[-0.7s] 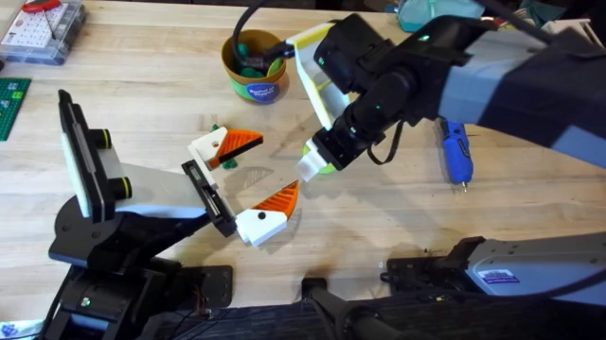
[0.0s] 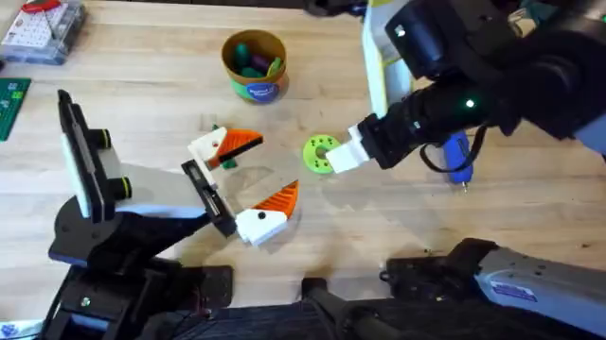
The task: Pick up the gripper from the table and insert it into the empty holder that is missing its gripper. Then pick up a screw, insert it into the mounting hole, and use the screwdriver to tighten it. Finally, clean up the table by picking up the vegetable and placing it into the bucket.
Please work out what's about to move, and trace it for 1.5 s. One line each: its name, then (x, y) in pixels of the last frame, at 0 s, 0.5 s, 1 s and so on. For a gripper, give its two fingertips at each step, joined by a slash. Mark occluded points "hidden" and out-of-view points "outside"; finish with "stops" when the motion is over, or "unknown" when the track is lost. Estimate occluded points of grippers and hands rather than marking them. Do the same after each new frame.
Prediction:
right gripper: (330, 162)/(334, 168) (313, 171)/(317, 176) (314, 168)/(318, 173) (320, 165)/(324, 170)

